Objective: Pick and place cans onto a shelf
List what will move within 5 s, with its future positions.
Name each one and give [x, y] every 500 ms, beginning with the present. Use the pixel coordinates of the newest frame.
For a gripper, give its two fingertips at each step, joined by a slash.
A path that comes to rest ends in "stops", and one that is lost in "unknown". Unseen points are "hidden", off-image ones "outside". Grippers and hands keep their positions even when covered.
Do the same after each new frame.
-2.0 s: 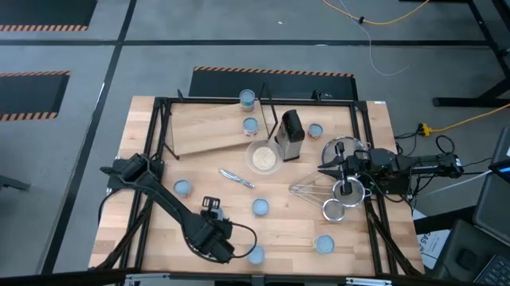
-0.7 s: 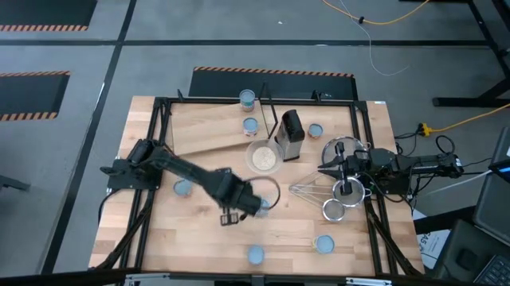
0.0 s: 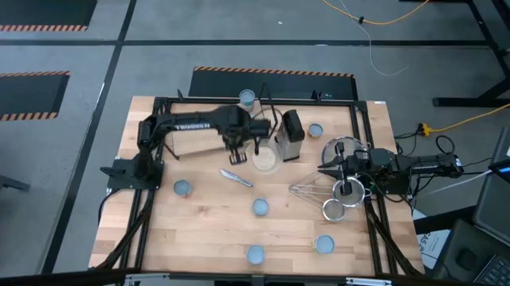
can with pale green label: hidden hidden [224, 104] [223, 106] [223, 108] [223, 108] [222, 110] [215, 112] [209, 114] stops
robot's left gripper: [233, 142]/[233, 142] [232, 115]/[232, 115] [228, 106]/[228, 106] [227, 109]/[227, 109] [227, 111]/[227, 111] [230, 112]/[230, 113] [226, 114]/[226, 114] [214, 117]/[214, 117] [212, 115]/[213, 115] stops

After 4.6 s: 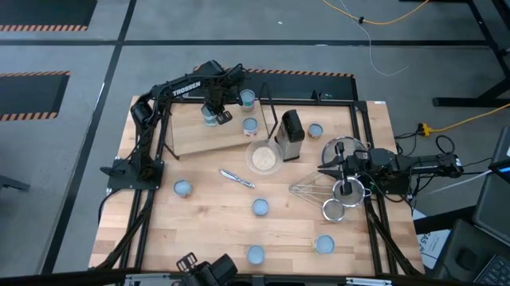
robot's left gripper: [213, 114]/[214, 115] [212, 112]/[213, 114] [213, 114]/[214, 117] [221, 118]/[223, 122] [235, 159]/[236, 163] [241, 170]/[241, 174] stops
robot's right gripper: [318, 171]/[318, 168] [318, 171]/[318, 168] [318, 171]/[318, 168] [319, 170]/[318, 167] [324, 171]/[322, 162] [329, 189]/[324, 181] [323, 223]/[318, 216] [326, 238]/[323, 231] [324, 239]/[321, 231] [324, 240]/[323, 235] [323, 236]/[323, 236]

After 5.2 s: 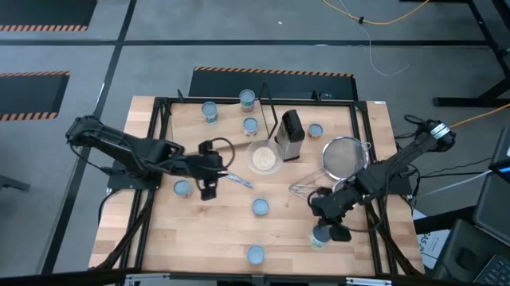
can with yellow-green label: [320, 236] [276, 197] [240, 181] [241, 193] stops
robot's left gripper: [228, 170]/[229, 174] [210, 166]/[210, 170] [208, 171]/[207, 175] [207, 172]/[207, 176] [207, 172]/[207, 176] [207, 172]/[207, 176] [207, 172]/[207, 176] [208, 173]/[208, 177] [215, 184]/[215, 188] [234, 193]/[234, 198] [246, 201]/[245, 208]
robot's right gripper: [318, 226]/[318, 225] [275, 188]/[275, 188] [238, 174]/[238, 174] [240, 189]/[239, 189] [240, 191]/[240, 190] [240, 191]/[240, 190] [238, 191]/[238, 190] [237, 188]/[236, 186] [262, 184]/[261, 182] [281, 178]/[281, 176] [295, 177]/[295, 175]

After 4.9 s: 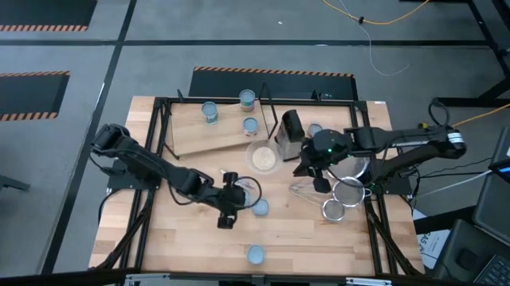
can with yellow-green label: [242, 197] hidden hidden [240, 184] [216, 137] hidden hidden hidden hidden hidden hidden
robot's left gripper: [246, 200]/[245, 208] [246, 202]/[245, 209] [244, 201]/[244, 203] [242, 188]/[242, 188] [220, 142]/[220, 142] [213, 129]/[213, 129] [217, 135]/[217, 135] [217, 134]/[218, 135] [217, 133]/[218, 135] [217, 131]/[219, 135] [222, 124]/[224, 129]

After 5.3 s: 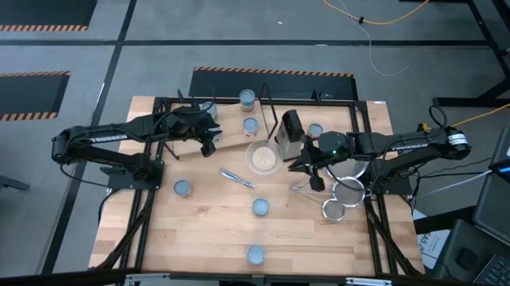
robot's right gripper: [289, 171]/[288, 169] [285, 165]/[285, 156] [307, 146]/[308, 133] [323, 126]/[328, 115] [314, 131]/[318, 122] [310, 137]/[314, 128] [310, 137]/[314, 129] [310, 139]/[313, 132] [311, 135]/[312, 135] [318, 133]/[318, 132] [326, 115]/[327, 114]

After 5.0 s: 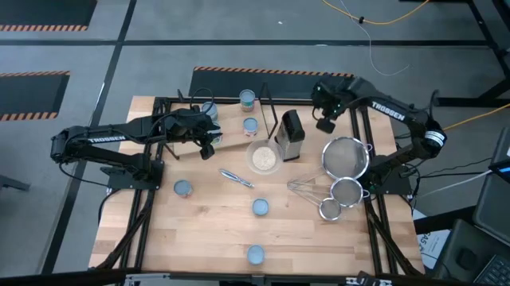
robot's left gripper: [221, 128]/[222, 133] [221, 128]/[222, 133] [221, 128]/[222, 133] [221, 128]/[222, 133] [221, 128]/[222, 133] [221, 128]/[222, 133] [221, 128]/[222, 133] [221, 128]/[222, 133] [223, 143]/[224, 148] [211, 181]/[213, 185] [189, 191]/[192, 194]
robot's right gripper: [326, 115]/[327, 114] [309, 109]/[309, 109] [280, 150]/[280, 149] [254, 188]/[254, 188] [243, 197]/[243, 197] [245, 200]/[245, 199] [247, 201]/[244, 199] [245, 199]/[243, 196] [268, 189]/[265, 186] [285, 189]/[283, 185] [289, 191]/[286, 188]

